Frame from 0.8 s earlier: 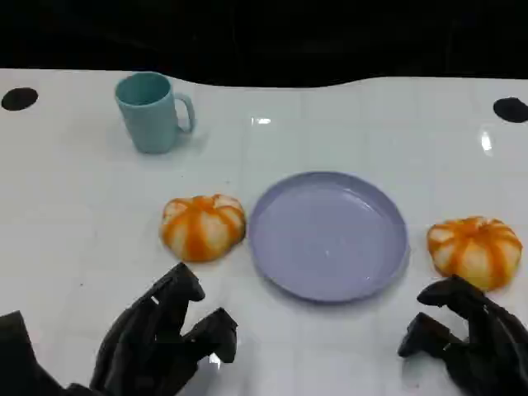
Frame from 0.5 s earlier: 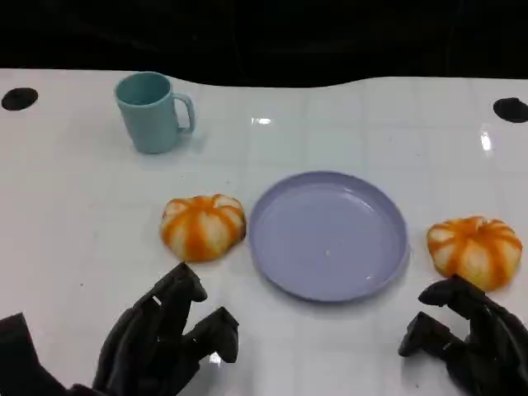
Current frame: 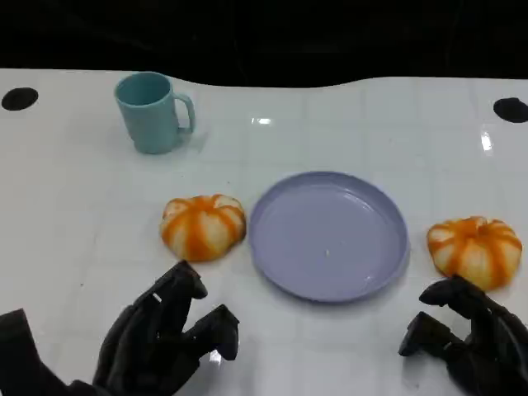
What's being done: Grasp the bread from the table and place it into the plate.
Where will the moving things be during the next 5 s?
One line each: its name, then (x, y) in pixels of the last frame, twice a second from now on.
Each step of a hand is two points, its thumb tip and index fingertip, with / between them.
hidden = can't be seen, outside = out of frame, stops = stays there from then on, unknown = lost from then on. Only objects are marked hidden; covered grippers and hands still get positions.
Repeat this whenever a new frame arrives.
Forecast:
orange-striped bread roll: (203, 228) (203, 228) (203, 228) (203, 228) (203, 228) (203, 228) (203, 228) (202, 227) (200, 227) (198, 209) (240, 175)
left robot hand: (230, 356)/(203, 295) (239, 294)/(220, 236) (231, 266)/(230, 196) (205, 277)/(234, 176) (196, 272)/(233, 171) (198, 261)/(232, 175) (204, 255)/(233, 189) (206, 252)/(231, 199) (205, 250)/(226, 202) (211, 231)/(219, 184) (252, 199)/(259, 150)
right robot hand: (403, 353)/(422, 299) (398, 346)/(416, 292) (396, 342)/(413, 289) (395, 342)/(413, 289) (393, 344)/(411, 291) (394, 349)/(412, 295) (396, 351)/(414, 297) (397, 352)/(415, 297) (399, 353)/(416, 298) (401, 350)/(418, 297) (401, 349)/(418, 295)

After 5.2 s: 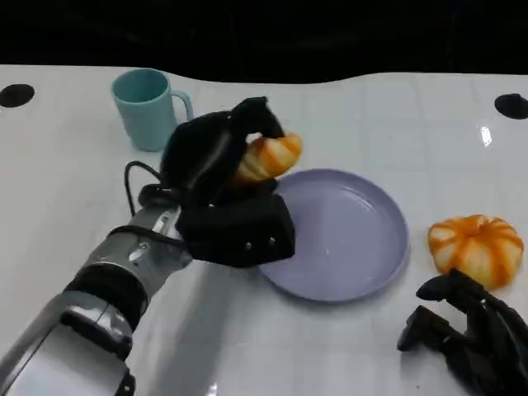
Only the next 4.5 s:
orange-striped bread roll: (262, 161) (326, 180) (332, 216) (340, 256) stops
left robot hand: (272, 186)/(280, 135) (328, 205)/(348, 163) (328, 230)/(357, 199) (321, 233)/(355, 172) (320, 192)/(348, 125) (294, 179)/(283, 121) (251, 234)/(222, 176) (229, 313)/(199, 250) (227, 345)/(199, 281) (223, 354)/(199, 290)

